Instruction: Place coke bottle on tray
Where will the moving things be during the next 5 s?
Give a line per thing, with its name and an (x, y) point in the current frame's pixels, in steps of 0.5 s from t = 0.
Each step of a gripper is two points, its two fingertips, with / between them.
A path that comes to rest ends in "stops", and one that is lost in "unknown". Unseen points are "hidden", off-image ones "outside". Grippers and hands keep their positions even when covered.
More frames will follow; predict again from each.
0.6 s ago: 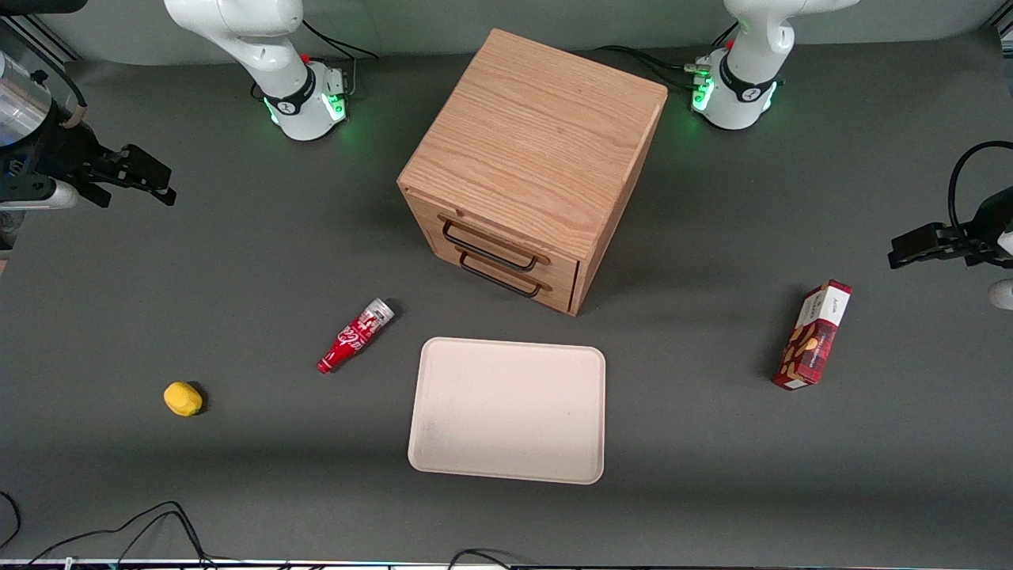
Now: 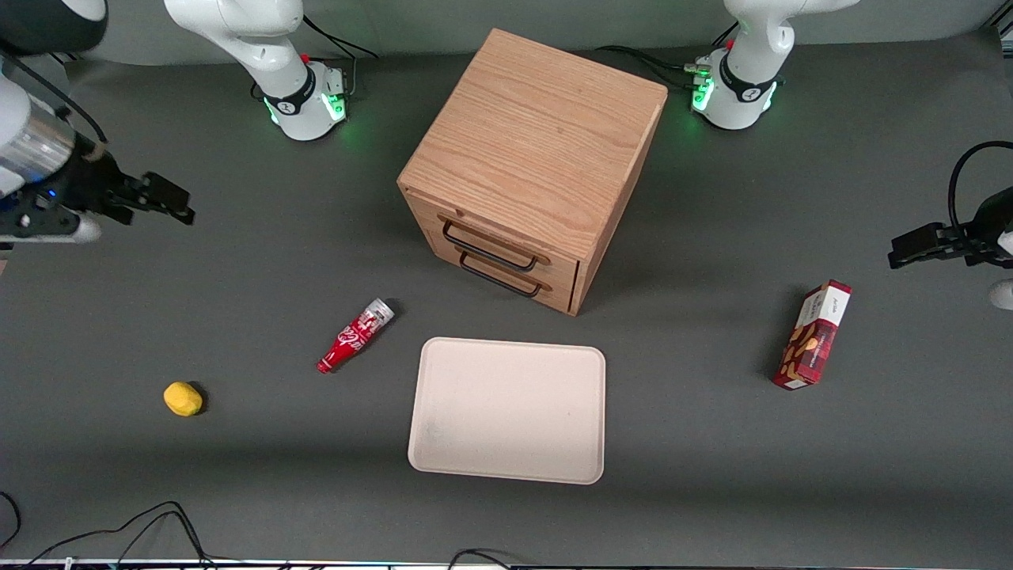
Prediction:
red coke bottle: (358, 334) (358, 334) (358, 334) (358, 335) (359, 337) (350, 341) (329, 352) (312, 362) (418, 390) (438, 399) (437, 410)
gripper: (134, 220)/(191, 220) (239, 286)/(283, 303) (317, 312)/(349, 336) (343, 327)/(370, 352) (353, 334)/(368, 349) (352, 336)/(368, 351) (319, 349)/(338, 363) (300, 360)/(326, 371) (408, 392)/(436, 396) (429, 399)/(454, 401) (428, 411)/(452, 413)

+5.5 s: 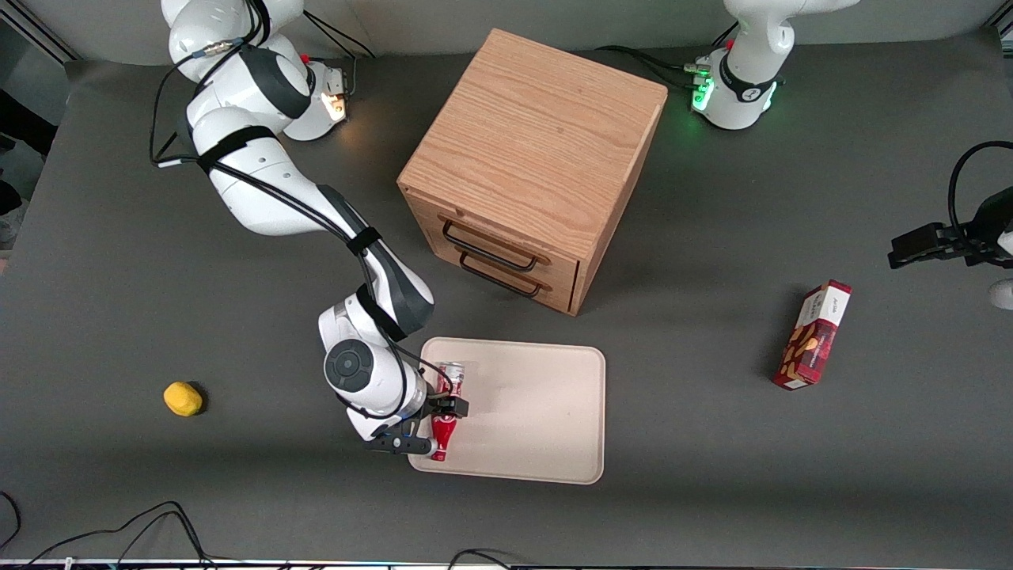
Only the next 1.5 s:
gripper: (419, 411)/(460, 414) (416, 415)/(457, 418) (331, 415)/(381, 421) (176, 329)/(234, 331)

